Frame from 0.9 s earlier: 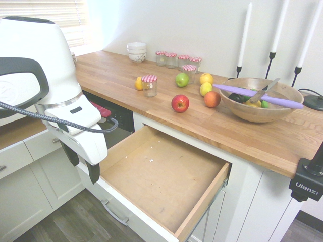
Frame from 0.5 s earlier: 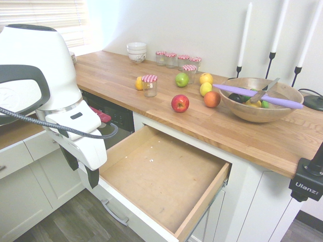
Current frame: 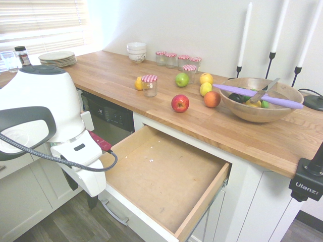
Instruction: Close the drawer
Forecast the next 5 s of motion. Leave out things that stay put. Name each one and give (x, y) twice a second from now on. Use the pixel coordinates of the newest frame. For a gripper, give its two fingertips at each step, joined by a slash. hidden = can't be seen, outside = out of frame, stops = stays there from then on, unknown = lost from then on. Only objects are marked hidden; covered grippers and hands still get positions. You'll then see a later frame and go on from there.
wooden drawer with white front: (153, 184) (153, 184) (153, 184) (153, 184) (153, 184) (153, 184) (155, 182) (165, 176) (175, 169) (180, 164) (183, 158)
gripper: (94, 207)/(78, 190) (103, 231)/(87, 214) (113, 236)/(98, 219) (112, 235)/(97, 219) (108, 232)/(99, 223) (105, 229)/(102, 226) (112, 221)/(112, 221) (127, 212)/(127, 212) (145, 198)/(145, 198) (158, 183)/(158, 183) (166, 169)/(166, 169)

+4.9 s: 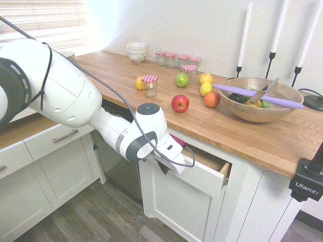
gripper: (166, 171)/(166, 171) (172, 162)/(172, 162) (178, 154)/(178, 154) (172, 153)/(172, 153) (161, 168)/(161, 168) (166, 170)/(166, 170) (174, 165)/(174, 165) (175, 165)/(175, 165) (176, 162)/(176, 162) (166, 174)/(166, 174) (146, 174)/(146, 174)

